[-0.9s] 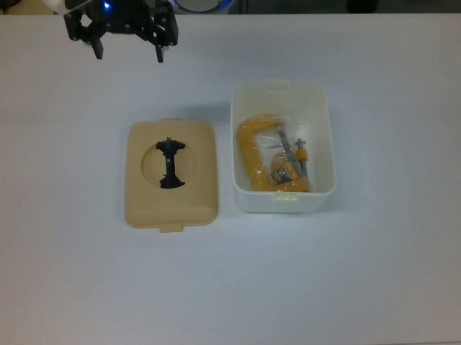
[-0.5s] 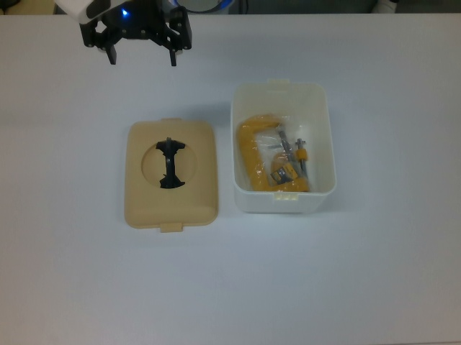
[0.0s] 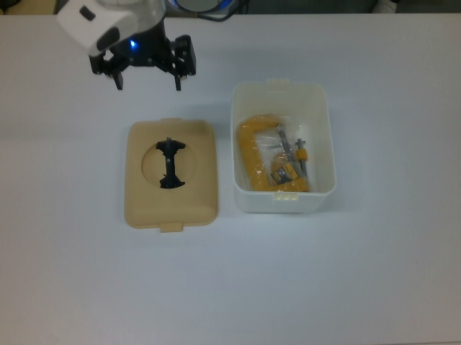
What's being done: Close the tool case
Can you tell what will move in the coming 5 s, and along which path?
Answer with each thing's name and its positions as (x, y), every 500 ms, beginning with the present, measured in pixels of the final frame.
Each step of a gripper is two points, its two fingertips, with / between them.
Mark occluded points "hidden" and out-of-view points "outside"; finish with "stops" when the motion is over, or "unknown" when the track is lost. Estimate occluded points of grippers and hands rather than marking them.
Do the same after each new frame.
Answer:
tan lid with black handle: (171, 173) (171, 173) (171, 173) (171, 173) (172, 173) (159, 172) (145, 158) (158, 144) (197, 143) (236, 139) (272, 132)
gripper: (124, 85)/(177, 86) (147, 128)/(195, 128) (162, 153)/(207, 154) (159, 155)/(202, 157) (168, 158)/(189, 159) (158, 158)/(163, 158) (138, 140)/(143, 140) (146, 120)/(151, 121) (191, 122)/(197, 122) (233, 118)/(238, 118) (273, 109)/(278, 109)

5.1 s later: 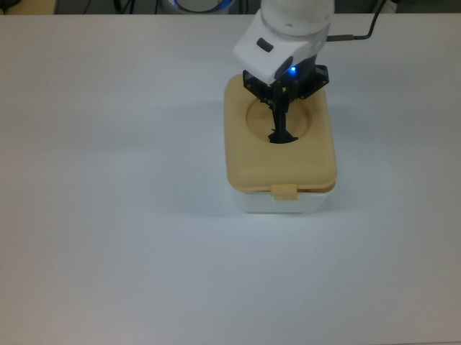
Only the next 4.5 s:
gripper: (279, 109)/(284, 109) (283, 110)/(289, 110) (281, 114)/(289, 114) (267, 112)/(304, 112) (255, 96)/(307, 96) (208, 77)/(262, 80) (137, 77)/(190, 83) (102, 67)/(155, 76) (94, 66)/(146, 75) (91, 66)/(143, 75)

